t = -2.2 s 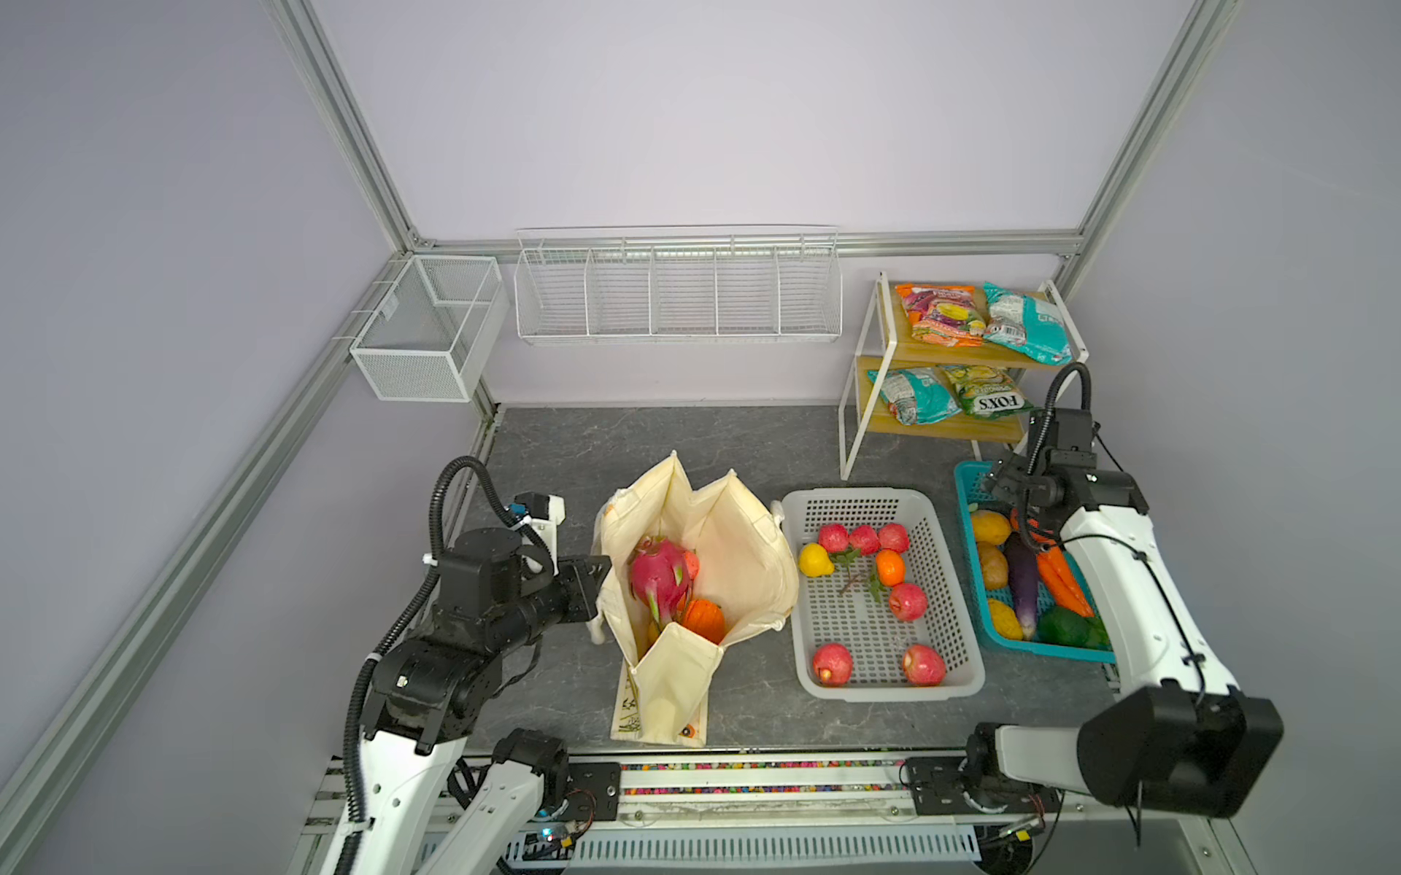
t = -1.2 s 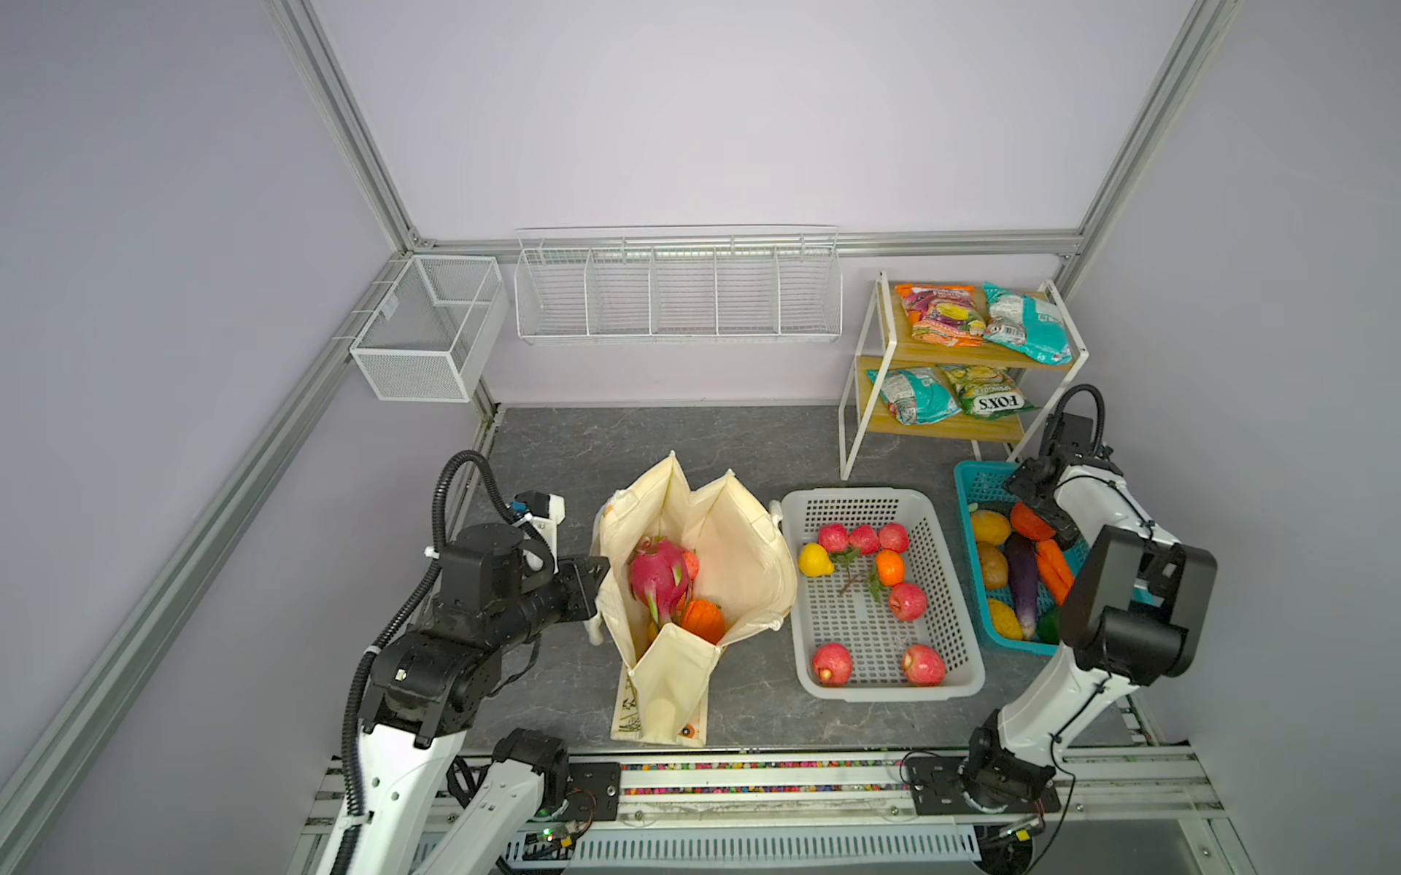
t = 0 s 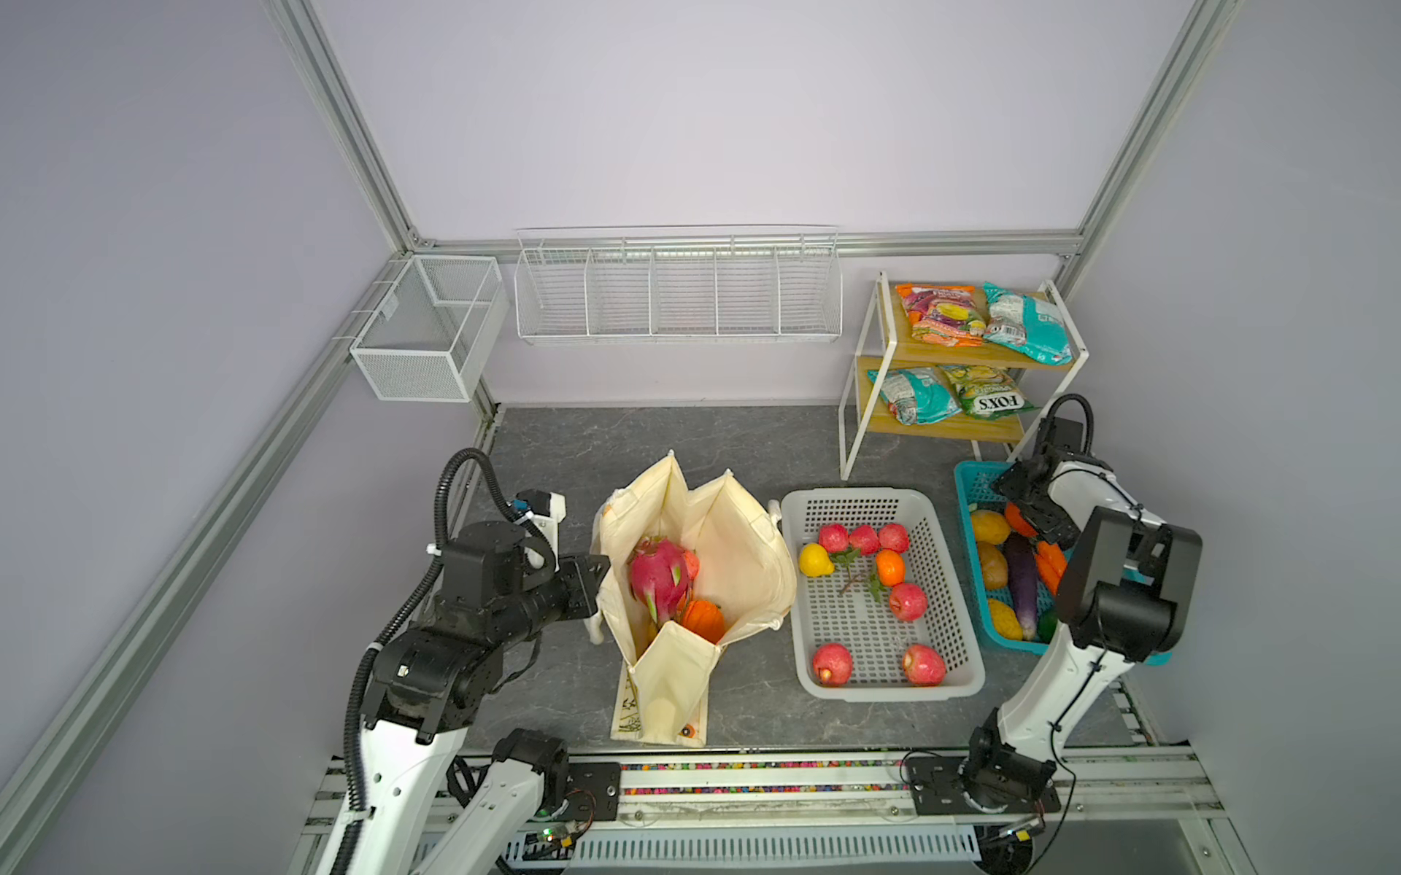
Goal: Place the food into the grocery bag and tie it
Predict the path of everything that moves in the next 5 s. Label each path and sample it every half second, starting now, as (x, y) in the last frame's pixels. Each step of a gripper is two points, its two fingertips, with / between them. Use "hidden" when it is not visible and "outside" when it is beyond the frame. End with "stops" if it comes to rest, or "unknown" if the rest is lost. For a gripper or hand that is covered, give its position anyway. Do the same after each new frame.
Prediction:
red tomato: (1027, 518) (1027, 513) (1028, 496) (964, 484) (830, 506) (712, 541) (679, 564) (673, 584) (679, 597) (692, 597) (695, 598)
robot's right gripper: (1008, 494)/(1045, 530) (1013, 495)/(1041, 524) (1025, 473)/(1055, 506) (946, 466)/(987, 487) (788, 500)/(834, 492) (687, 555)/(727, 532) (653, 579)/(691, 555) (640, 594)/(676, 569) (648, 606)/(682, 581) (680, 590)/(715, 566) (699, 584)/(737, 555)

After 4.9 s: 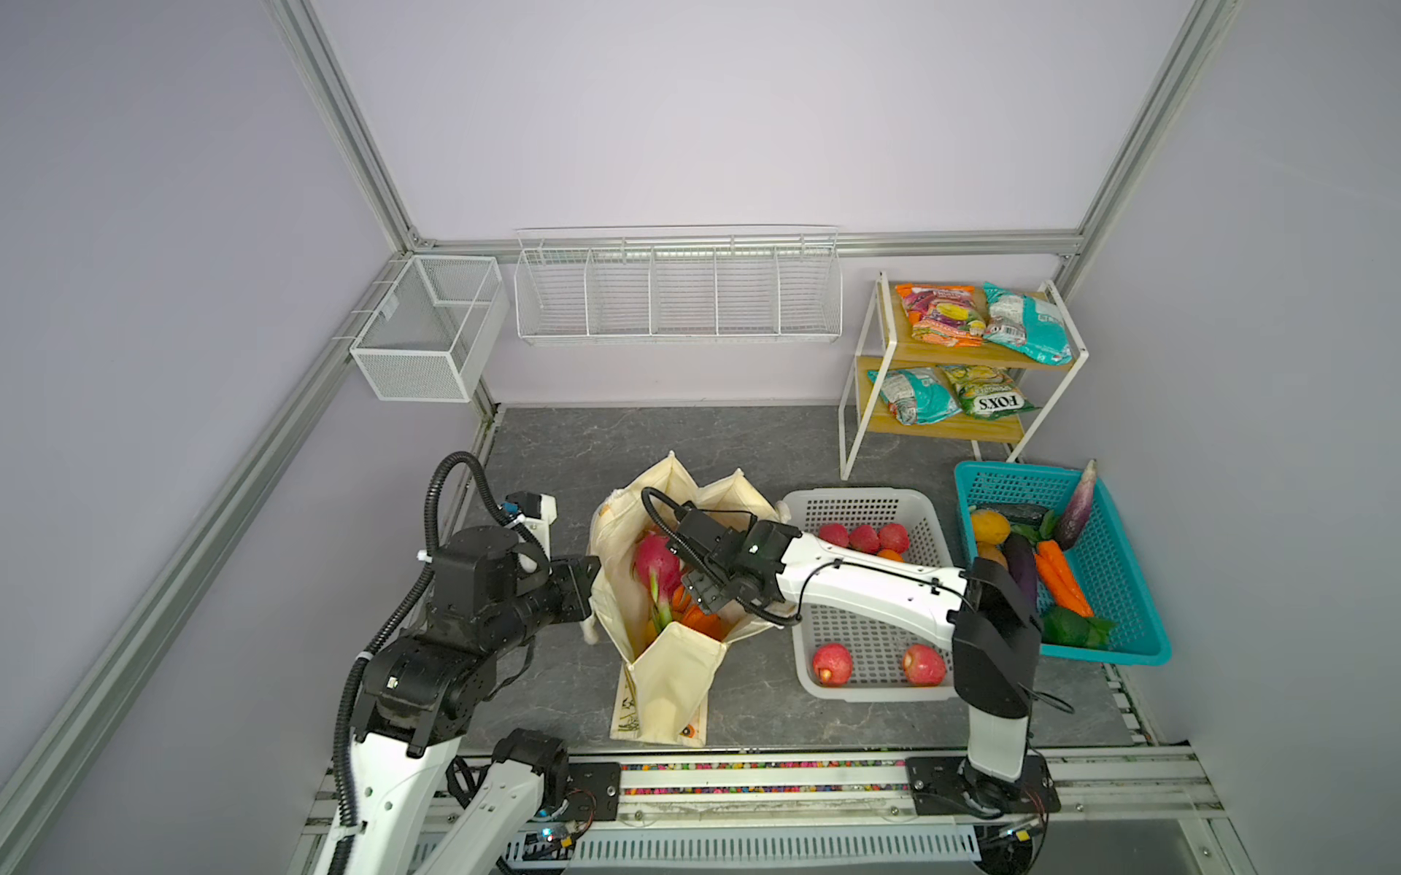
robot's right gripper: (700, 583)/(737, 556) (678, 595)/(724, 558) (666, 594)/(707, 560) (664, 547)/(712, 516) (740, 520)/(796, 495) (829, 544)/(886, 537) (846, 533)/(902, 539) (915, 505)/(969, 529) (1014, 500)/(1069, 535) (1044, 495)/(1091, 535) (1061, 481)/(1103, 518)

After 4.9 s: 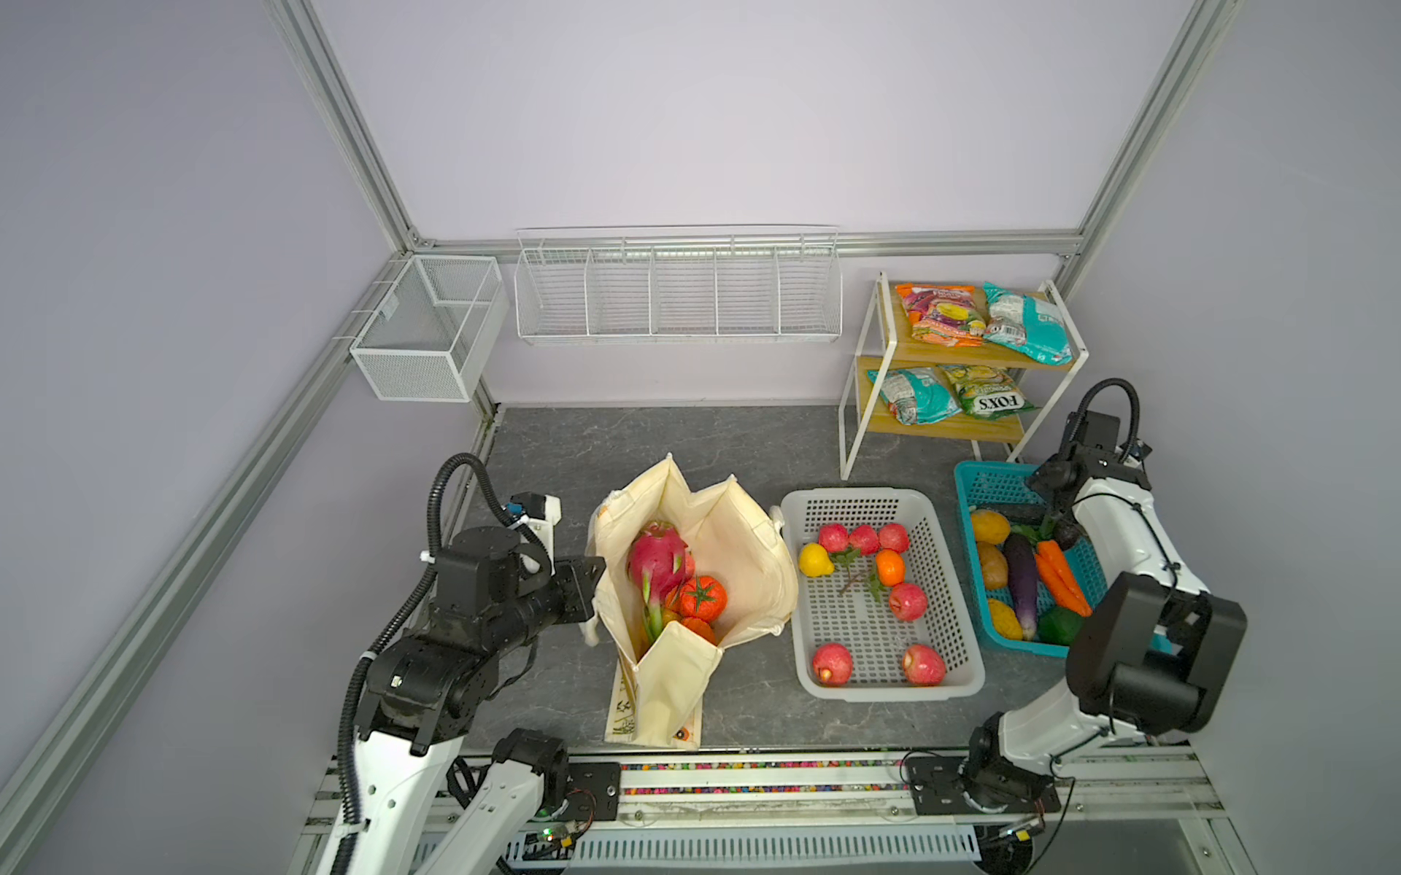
purple eggplant with pale tip: (1077, 505) (1077, 505) hidden hidden (1068, 505) (1074, 489) (1094, 484) (1083, 502) (1040, 512) (969, 508) (785, 513)
robot's right gripper: (1054, 486)/(1100, 526) (1057, 483)/(1093, 511) (1060, 497)/(1087, 517) (1066, 505)/(1088, 521) (1072, 508)/(1083, 516) (1090, 470)/(1103, 481) (1116, 458)/(1131, 472) (1086, 489)/(1101, 503) (1026, 510)/(1040, 521) (958, 503)/(969, 511) (765, 512)/(779, 509)

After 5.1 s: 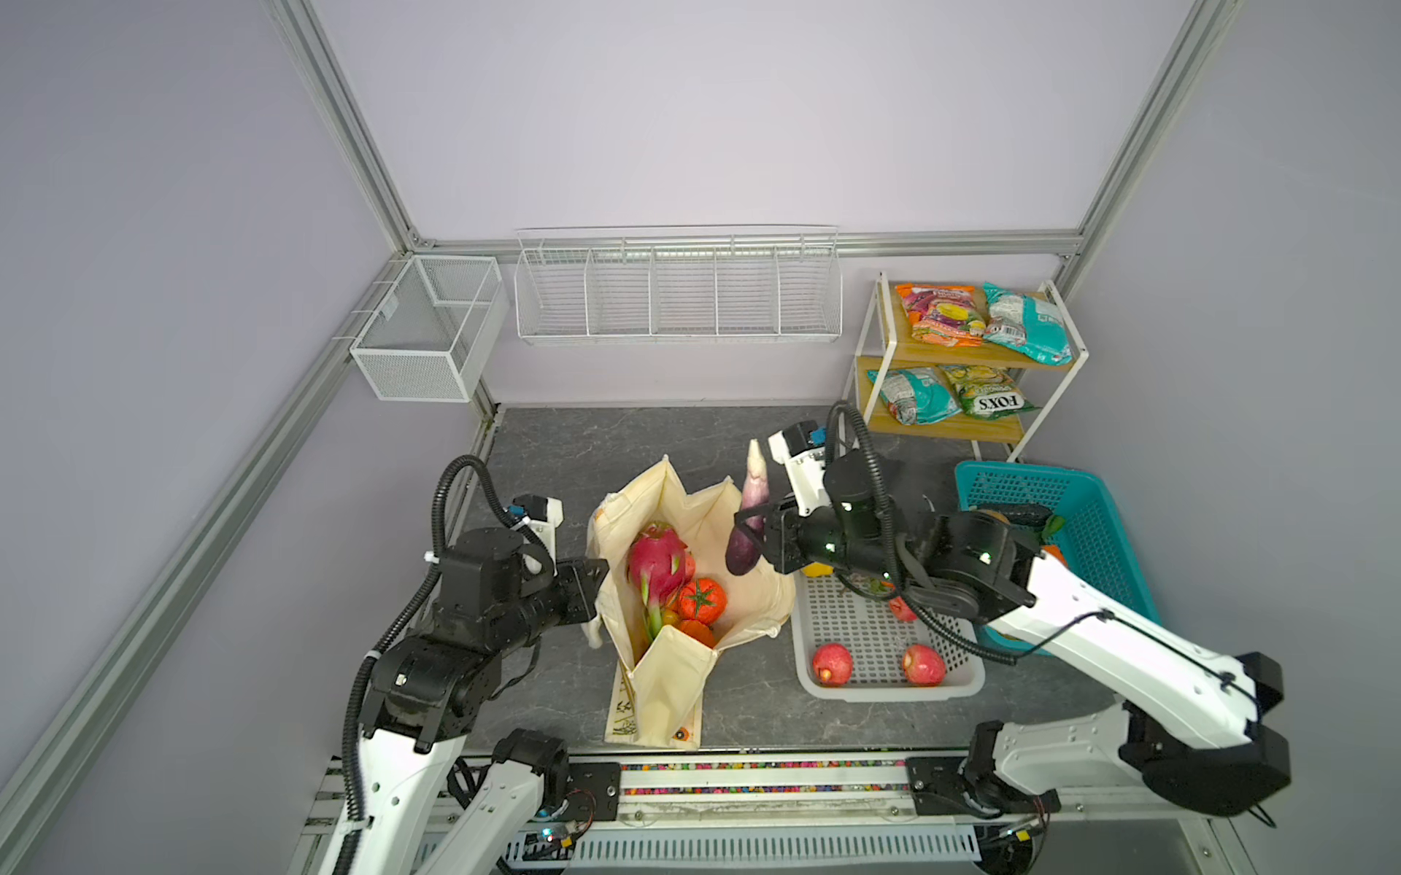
purple eggplant with pale tip: (749, 514) (687, 549) (670, 567) (674, 590) (682, 599) stops
robot's right gripper: (737, 518)/(751, 513) (677, 544)/(691, 536) (660, 570)/(673, 562) (665, 593)/(681, 583) (661, 596)/(682, 583) (649, 598)/(691, 569) (647, 553)/(696, 523) (700, 519)/(754, 489) (825, 506)/(882, 490) (914, 435)/(977, 440) (1011, 373)/(1062, 416)

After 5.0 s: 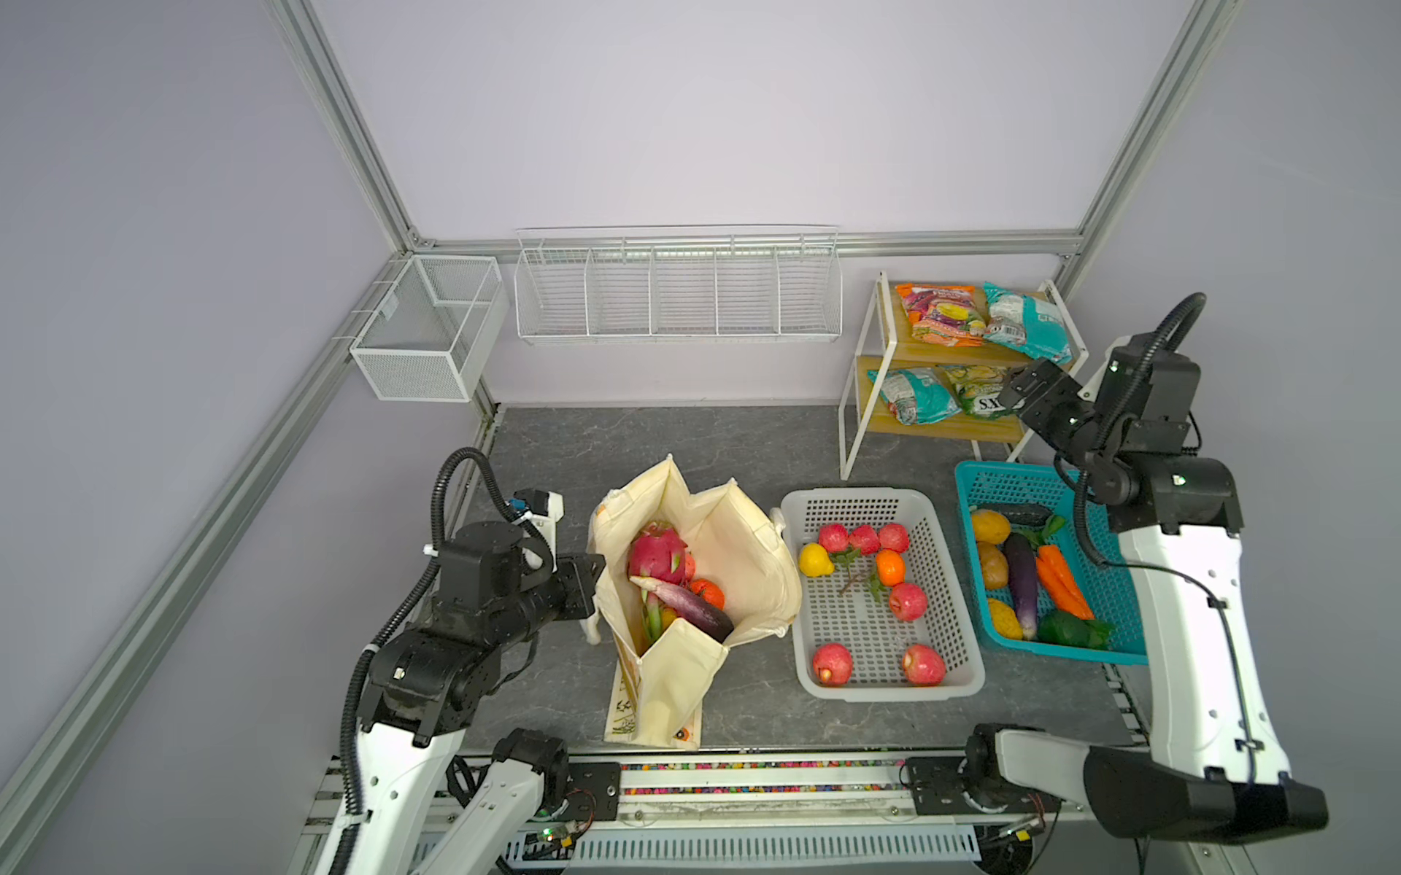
teal snack packet: (1024, 324) (1024, 324) (1024, 324) (1024, 324) (1024, 324) (1024, 324) (1021, 324) (1047, 333) (1054, 344) (980, 402) (906, 483)
robot's right gripper: (1011, 373)/(1062, 416) (1065, 333)/(1084, 378) (1056, 324)/(1067, 360) (1058, 327)/(1070, 364) (1059, 327)/(1069, 357) (1053, 331)/(1061, 357) (1056, 343)/(1057, 347) (1111, 307)/(1112, 311) (1110, 304)/(1110, 308) (1022, 369)/(1023, 372) (941, 444)/(942, 446)

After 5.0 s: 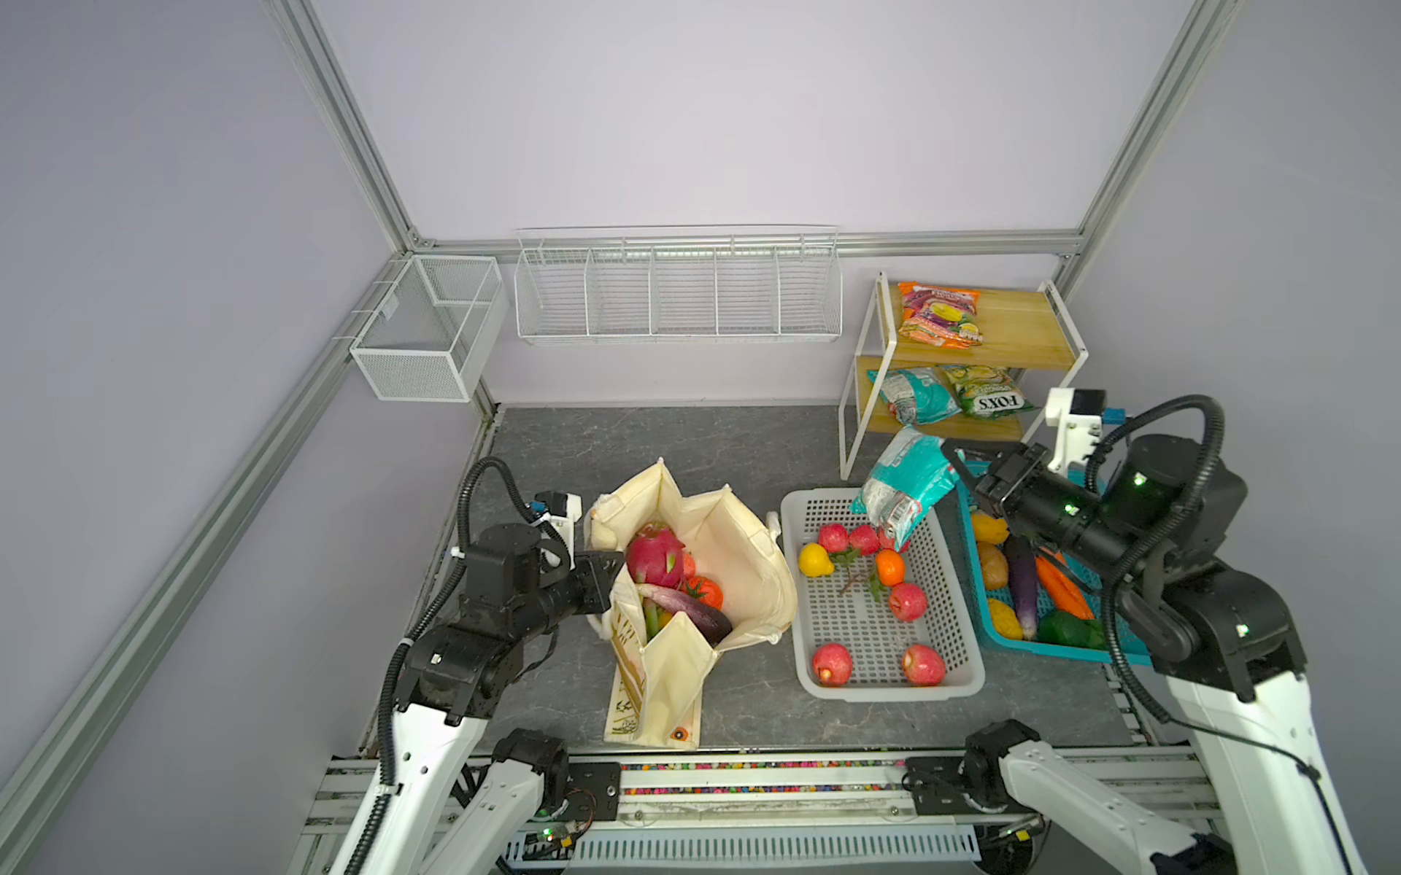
teal snack packet: (906, 483) (812, 536) (738, 539) (670, 556) (659, 556) (668, 567) (684, 572) (698, 577) stops
robot's right gripper: (941, 444)/(942, 446) (823, 499)/(825, 500) (748, 490)/(751, 490) (672, 514)/(676, 513) (656, 512)/(659, 511) (643, 533)/(646, 532) (641, 556)/(654, 551) (629, 577)/(668, 556) (638, 525)/(694, 494) (771, 528)/(830, 504) (798, 578)/(848, 567)

